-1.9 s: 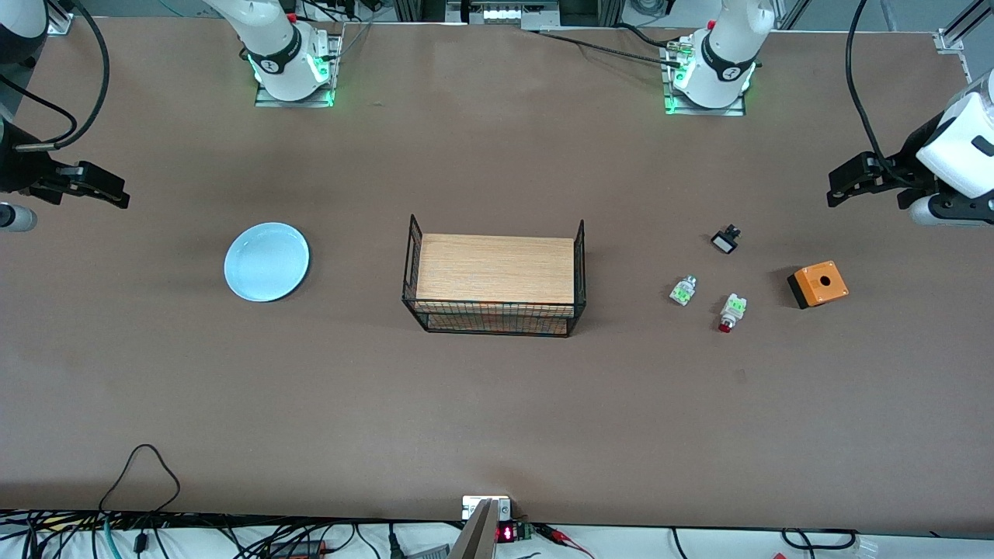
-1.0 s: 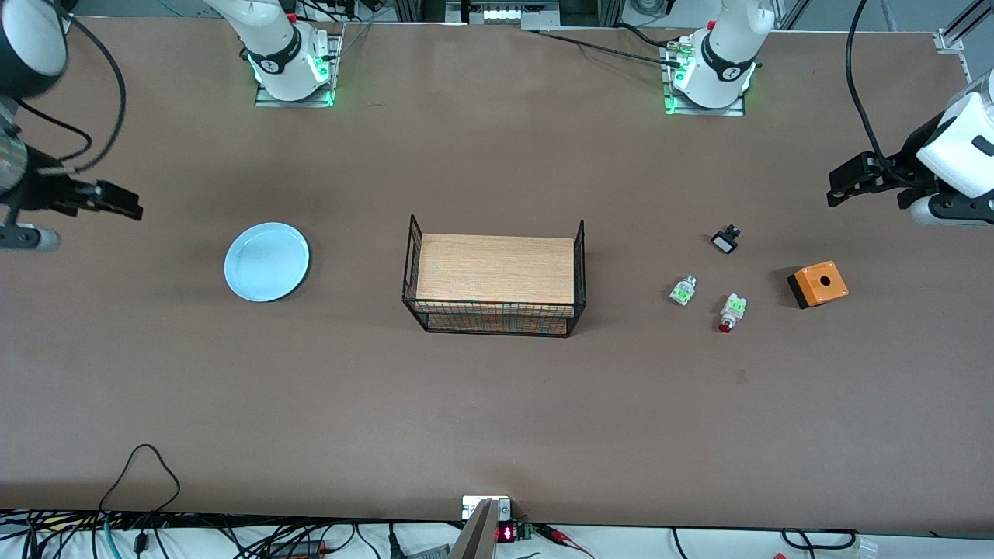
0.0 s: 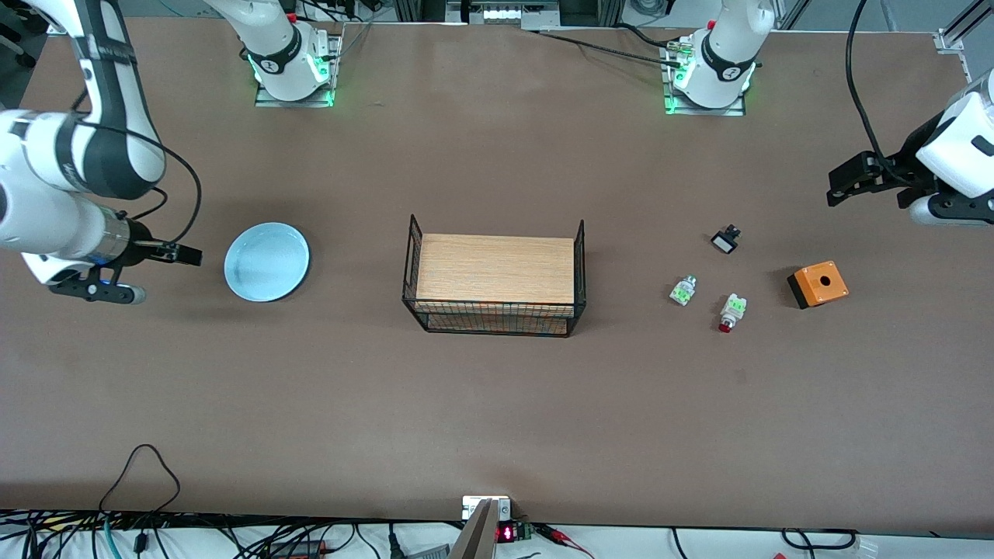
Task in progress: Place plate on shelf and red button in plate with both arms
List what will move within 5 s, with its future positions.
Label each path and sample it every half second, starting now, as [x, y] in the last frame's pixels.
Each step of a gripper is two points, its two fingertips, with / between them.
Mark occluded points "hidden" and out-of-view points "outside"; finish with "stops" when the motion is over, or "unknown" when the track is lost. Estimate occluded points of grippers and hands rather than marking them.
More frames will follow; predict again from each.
light blue plate: [266, 261] [266, 261] [266, 261] [262, 258] [259, 254] [257, 251] [254, 236] [258, 228] [315, 223] [400, 222] [463, 221]
robot's left gripper: [831, 200]/[896, 202] [826, 196]/[890, 198] [829, 196]/[894, 198] [838, 196]/[902, 197] [842, 194]/[907, 195] [849, 191]/[914, 191] stops
robot's right gripper: [150, 252]/[196, 260] [190, 249]/[230, 256] [195, 241]/[232, 247] [206, 244]/[234, 249] [222, 248]/[224, 248] [217, 243]/[219, 243] [201, 222]/[203, 223] [203, 211]/[205, 211] [266, 191]/[267, 192] [367, 176]/[368, 177] [438, 177]/[439, 178]

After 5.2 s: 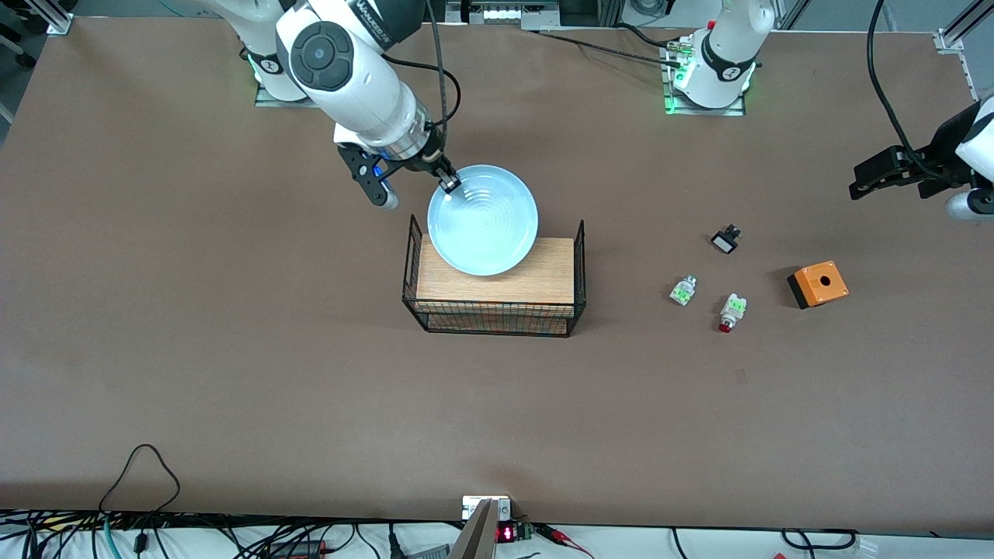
light blue plate: [483, 219] [486, 246] [491, 256] stops
robot's left gripper: [854, 193]/[918, 192] [848, 190]/[912, 190] [840, 189]/[904, 190] [850, 192]/[914, 191] [850, 193]/[912, 191] [815, 223]/[867, 224] [783, 244]/[832, 253] [755, 263]/[802, 276] [723, 291]/[766, 309] [705, 307]/[743, 324] [721, 309]/[739, 318]
robot's right gripper: [452, 177]/[453, 179] [456, 204]/[457, 205] [463, 217]/[464, 219] [459, 223]/[460, 224] [437, 230]/[450, 252] [421, 207]/[446, 243] [347, 192]/[384, 224] [201, 217]/[248, 238] [85, 229]/[141, 231] [93, 225]/[151, 224] [95, 214]/[151, 215]

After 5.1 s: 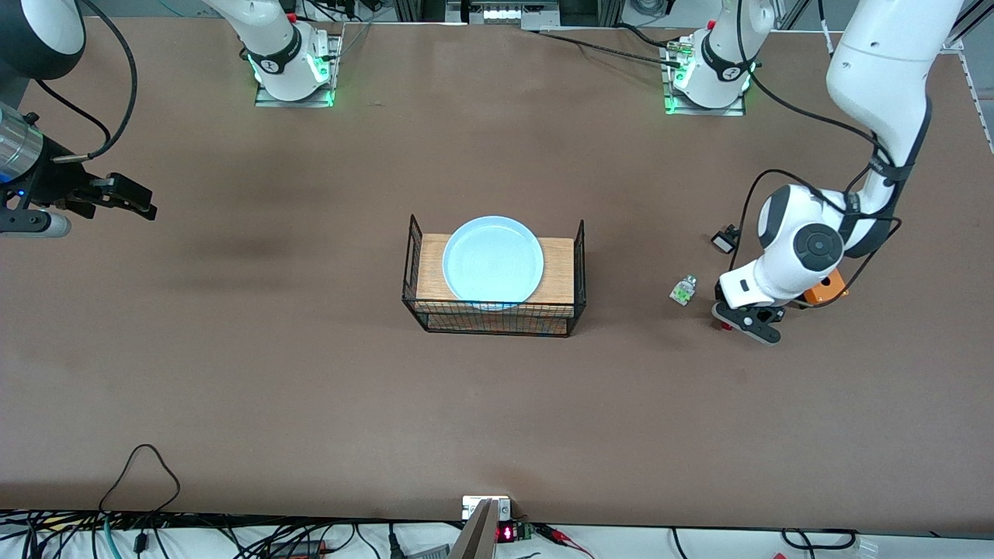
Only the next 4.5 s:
red push button: [731, 312] [719, 266] [681, 224] [601, 210] hidden hidden [503, 261] stops
robot's left gripper: [725, 308]/[741, 317] [754, 266]/[774, 277] [673, 212]/[695, 222] [542, 205]/[566, 210] [497, 250]/[518, 251] [484, 257]/[515, 259] [513, 244]/[566, 242] [625, 237]/[682, 225] [730, 233]/[794, 237] [799, 223]/[862, 229]
robot's right gripper: [95, 213]/[152, 214] [92, 209]/[149, 211] [93, 208]/[150, 209] [94, 208]/[151, 209] [94, 208]/[151, 208] [90, 208]/[148, 208] [89, 208]/[147, 208] [85, 208]/[143, 209] [83, 202]/[142, 203] [72, 203]/[133, 204]

